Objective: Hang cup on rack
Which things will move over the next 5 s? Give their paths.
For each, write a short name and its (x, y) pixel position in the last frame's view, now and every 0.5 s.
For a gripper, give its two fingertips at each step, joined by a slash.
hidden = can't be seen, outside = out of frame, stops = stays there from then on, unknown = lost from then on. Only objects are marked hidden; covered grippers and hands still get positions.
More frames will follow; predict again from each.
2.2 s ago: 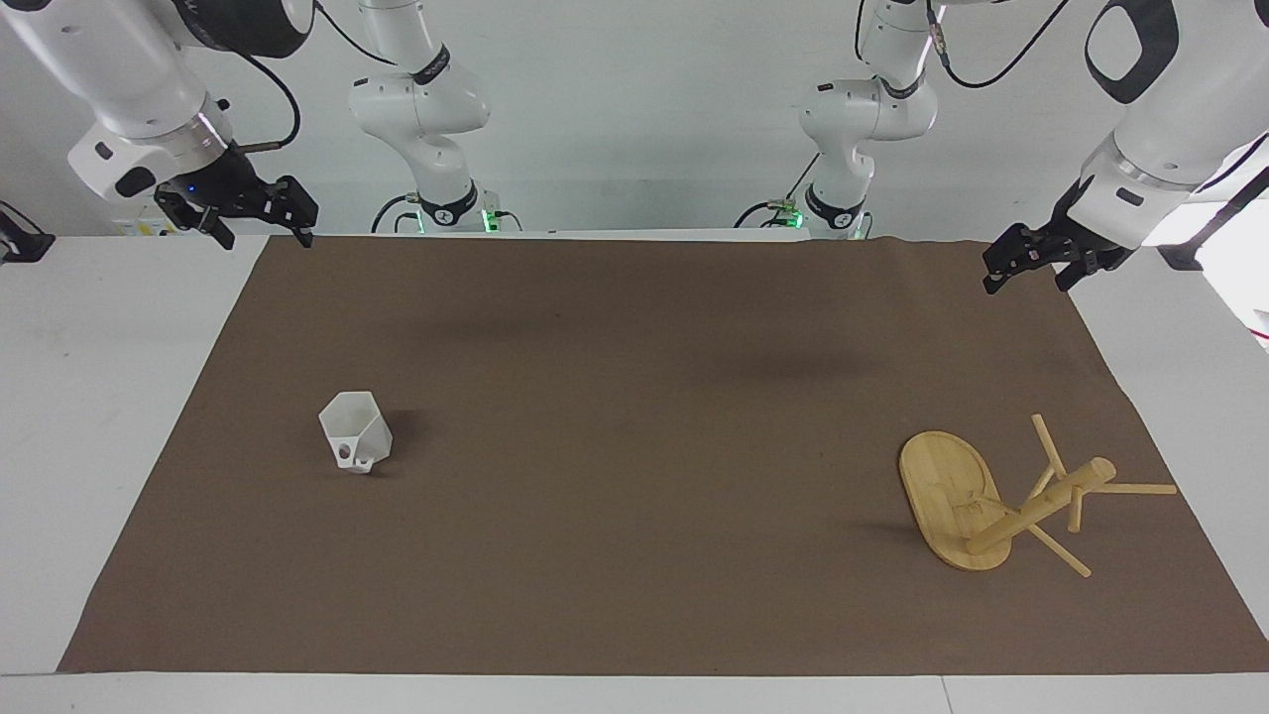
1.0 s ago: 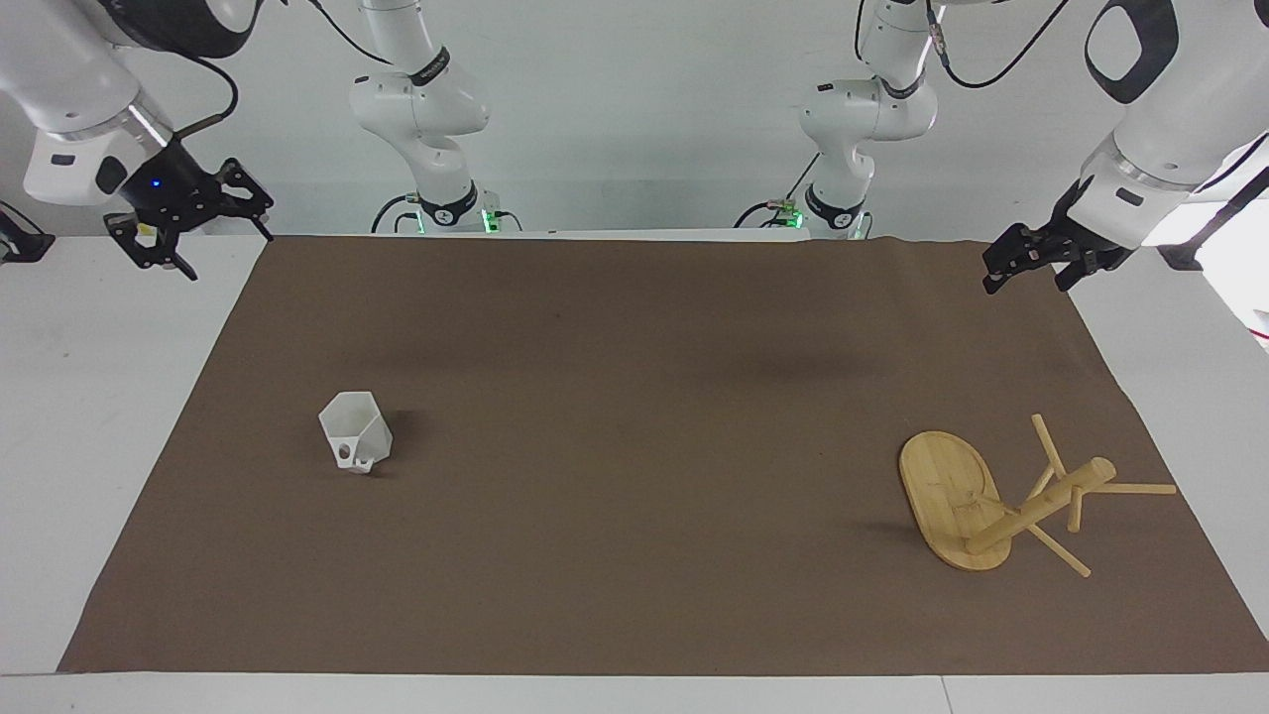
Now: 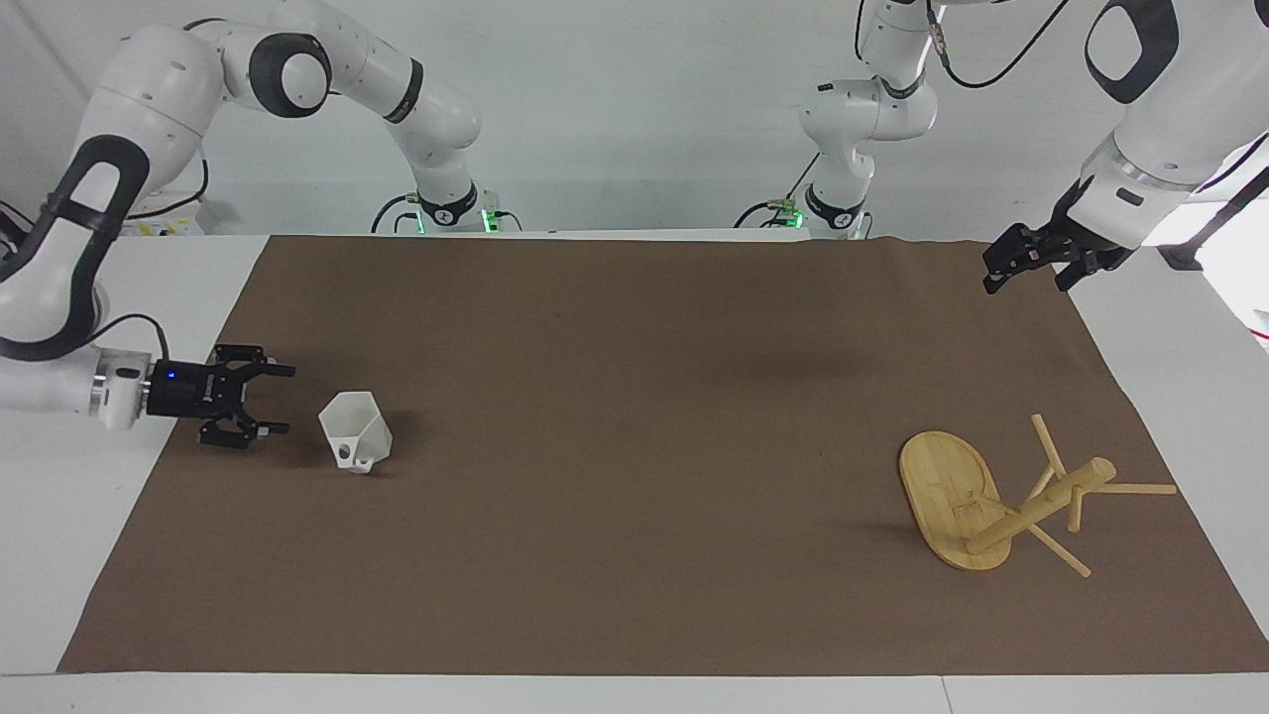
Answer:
white hexagonal cup: (355, 430) (355, 430) (355, 430) (355, 430) (358, 430) (364, 430) (366, 431) (372, 428) (418, 441) (495, 469) (645, 458)
robot's left gripper: (994, 287)/(1061, 284) (994, 287)/(1061, 284) (994, 287)/(1061, 284) (994, 287)/(1061, 284) (994, 287)/(1061, 284) (994, 287)/(1061, 284) (994, 287)/(1061, 284) (994, 287)/(1061, 284) (994, 287)/(1061, 284) (993, 287)/(1060, 284) (896, 296)/(965, 293)
robot's right gripper: (289, 427)/(294, 375) (310, 455)/(316, 407) (325, 463)/(333, 415) (343, 460)/(348, 412) (353, 456)/(359, 409) (369, 461)/(375, 414) (384, 463)/(389, 416) (393, 453)/(397, 413) (431, 469)/(434, 429) (530, 506)/(538, 459) (676, 491)/(685, 444)

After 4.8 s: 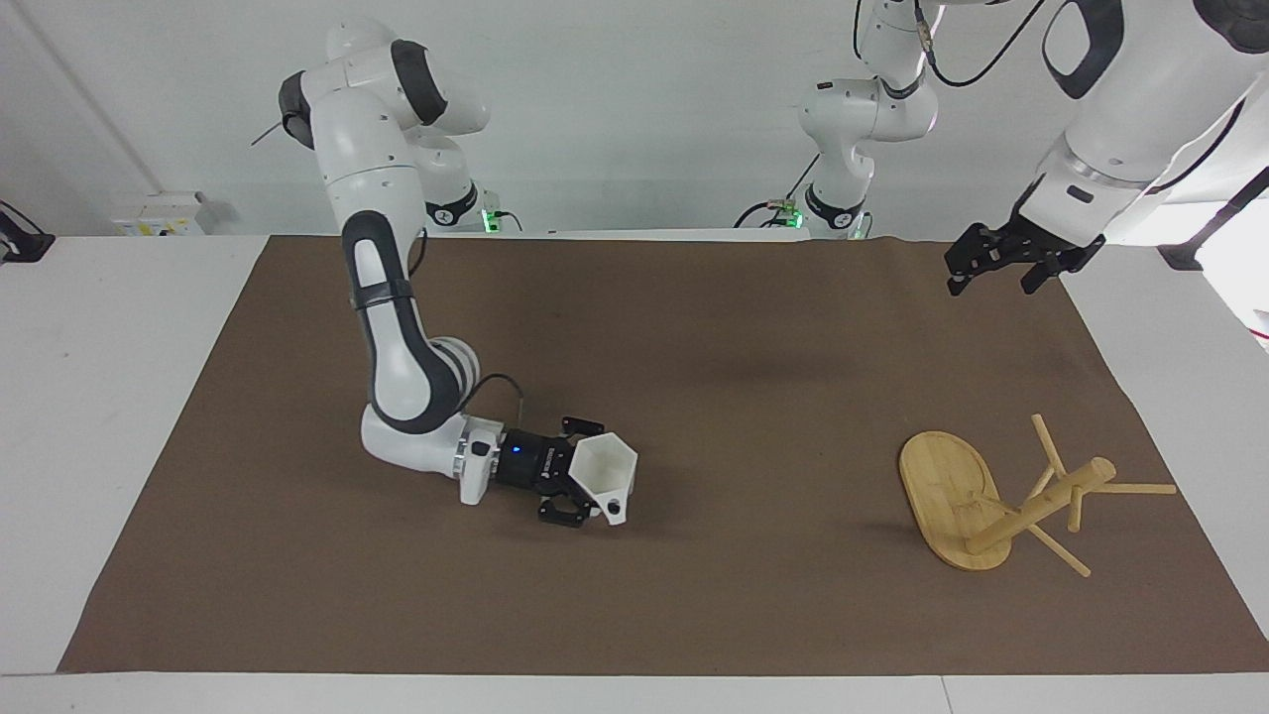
white hexagonal cup: (603, 476) (713, 429) (749, 397) (748, 399) (748, 399) (748, 399) (748, 399) (748, 399) (746, 401) (755, 414) (808, 454)
robot's left gripper: (954, 290)/(1022, 287) (806, 331)/(873, 322) (752, 400)/(814, 386) (755, 383)/(816, 367) (758, 379)/(797, 369) (745, 378)/(775, 360) (762, 373)/(767, 369) (762, 373)/(765, 371) (761, 376)/(764, 374) (772, 388)/(775, 387) (817, 428)/(819, 426)
robot's right gripper: (624, 508)/(633, 460) (730, 459)/(736, 413) (762, 423)/(770, 379) (758, 425)/(766, 381) (757, 426)/(765, 381) (756, 426)/(765, 382) (757, 425)/(766, 381) (756, 426)/(765, 382) (749, 432)/(761, 377) (735, 443)/(750, 388) (714, 453)/(730, 398)

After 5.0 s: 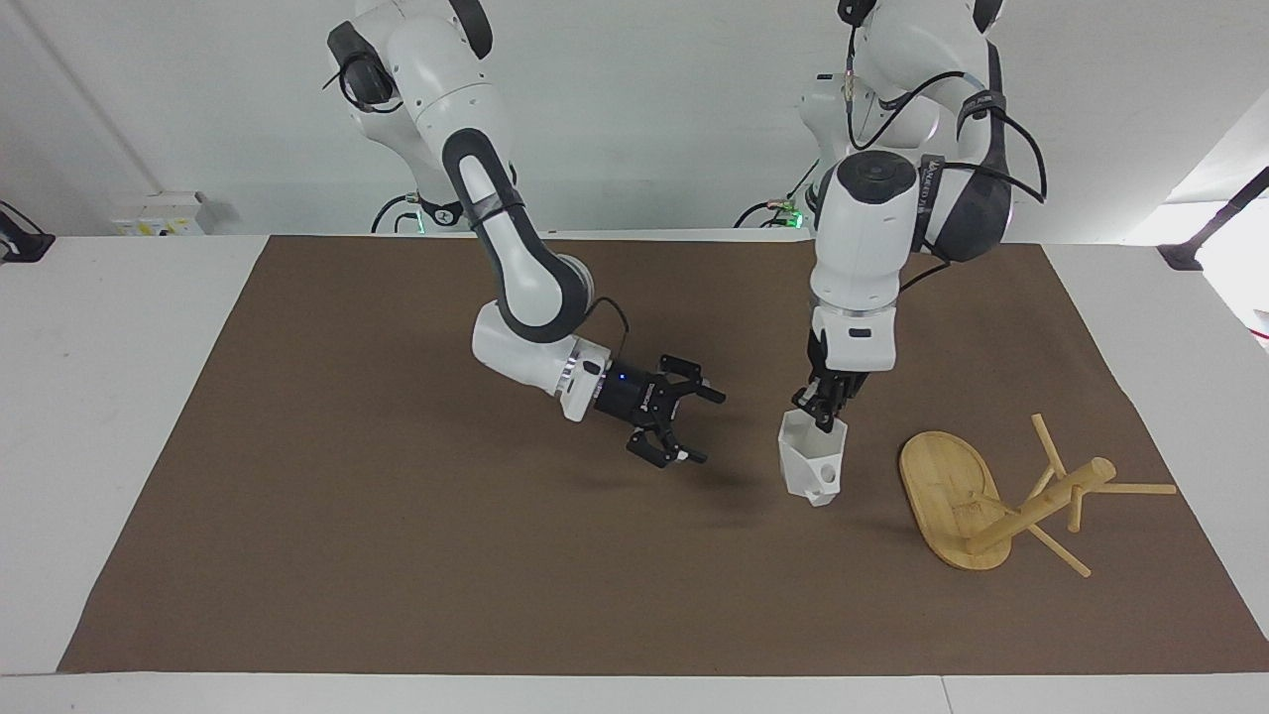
white hexagonal cup: (811, 456) (870, 444) (895, 442) (913, 467) (933, 485) (957, 493) (975, 495) (976, 510) stops
robot's left gripper: (821, 428)/(823, 426) (888, 420)/(889, 418) (895, 415)/(896, 414) (916, 442)/(917, 441) (931, 459)/(932, 459) (956, 465)/(957, 464) (976, 467)/(976, 466) (975, 468)/(984, 447) (977, 407)/(1000, 370) (990, 341)/(1034, 315) (1011, 275)/(1077, 269)
robot's right gripper: (711, 455)/(727, 400) (658, 479)/(673, 424) (589, 486)/(600, 427) (520, 452)/(533, 391) (448, 405)/(466, 344) (399, 344)/(435, 287) (355, 313)/(414, 274) (322, 257)/(393, 253) (271, 231)/(342, 234) (277, 234)/(345, 238) (280, 240)/(349, 245)

